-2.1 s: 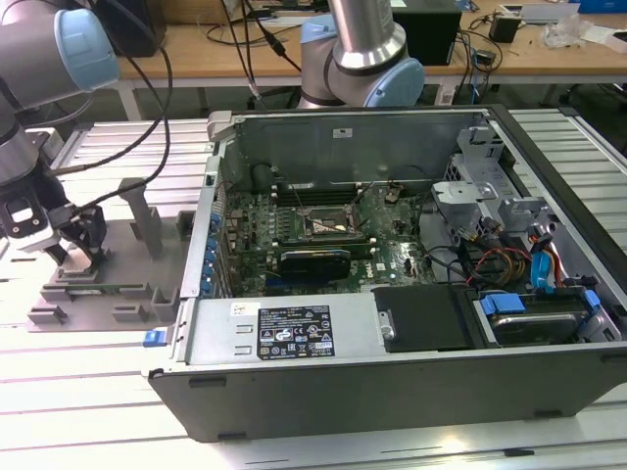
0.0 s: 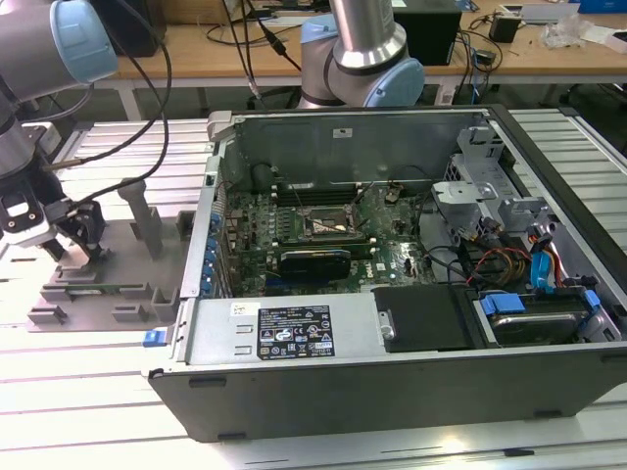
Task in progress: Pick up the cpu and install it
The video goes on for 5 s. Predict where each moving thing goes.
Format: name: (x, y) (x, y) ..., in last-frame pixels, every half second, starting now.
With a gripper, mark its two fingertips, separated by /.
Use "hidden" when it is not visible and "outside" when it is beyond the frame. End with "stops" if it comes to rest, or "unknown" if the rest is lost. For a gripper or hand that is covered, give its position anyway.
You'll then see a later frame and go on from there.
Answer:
square silver CPU: (74, 258) (64, 245) (54, 229) (41, 210) (27, 193) (12, 169) (3, 154) hidden hidden hidden hidden
gripper: (92, 253)/(61, 254) (85, 243)/(54, 244) (76, 227)/(43, 228) (64, 206)/(29, 207) (51, 185)/(14, 186) (40, 168)/(2, 169) (22, 138)/outside (8, 115)/outside outside (3, 102)/outside (14, 102)/outside

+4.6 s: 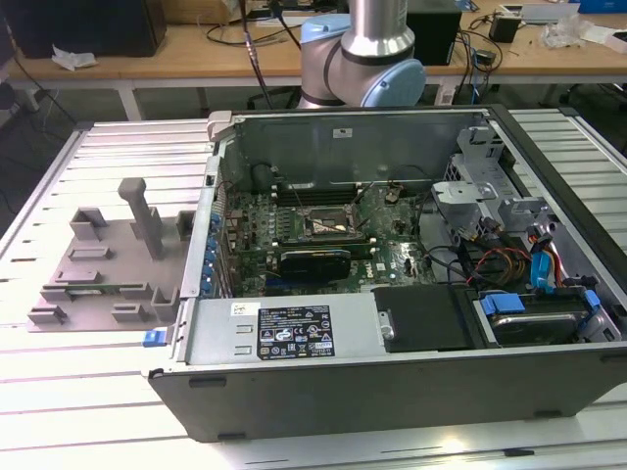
square silver CPU: hidden hidden (3, 104) (15, 104) (29, 104) (45, 103) (62, 103) (79, 103) (97, 102) (116, 101) (135, 100)
gripper: (6, 102)/outside (17, 102)/outside (30, 101)/outside (47, 101)/(3, 102) (60, 101)/(16, 102) (76, 101)/(32, 102) (92, 101)/(48, 102) (108, 100)/(65, 102) (124, 100)/(81, 102) (141, 100)/(98, 101) (165, 100)/(122, 101)

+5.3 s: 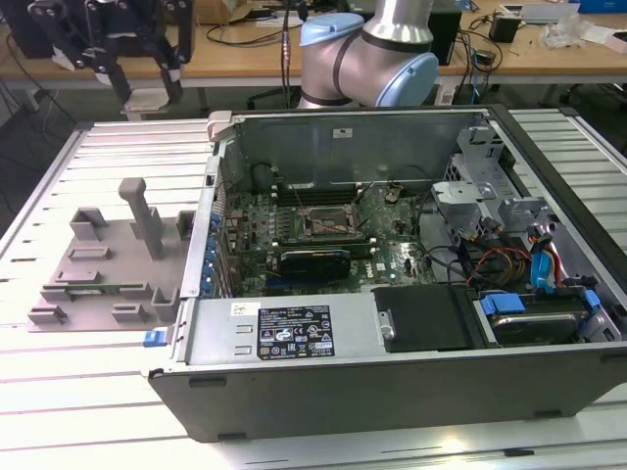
square silver CPU: (146, 100) (170, 99) (194, 98) (218, 97) (237, 98) (249, 101) (260, 103) (264, 110) (268, 118) (278, 128) (297, 140)
gripper: (178, 100)/(135, 101) (202, 99)/(159, 101) (227, 99)/(185, 100) (253, 99)/(210, 100) (274, 99)/(232, 100) (286, 99)/(243, 100) (286, 106)/(245, 107) (288, 114)/(247, 115) (290, 122)/(250, 123) (302, 133)/(263, 134) (321, 145)/(284, 146)

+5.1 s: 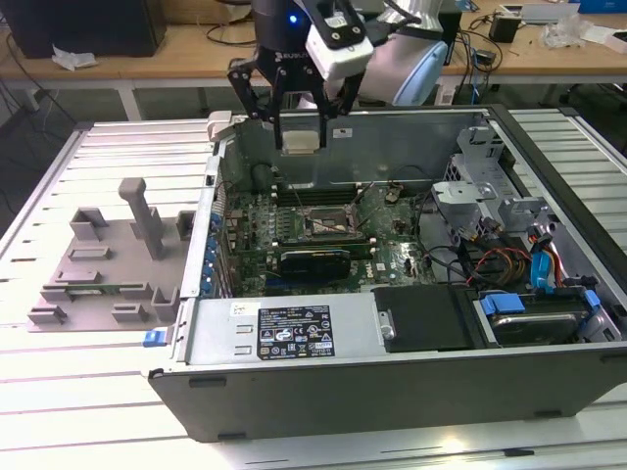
square silver CPU: (301, 142) (308, 152) (313, 161) (315, 169) (316, 176) (319, 183) (319, 188) (318, 193) stops
gripper: (324, 147)/(287, 148) (330, 157)/(294, 158) (332, 165)/(296, 166) (334, 174)/(299, 175) (335, 181)/(301, 182) (336, 187)/(303, 188) (335, 192)/(303, 192) (334, 196)/(303, 197) stops

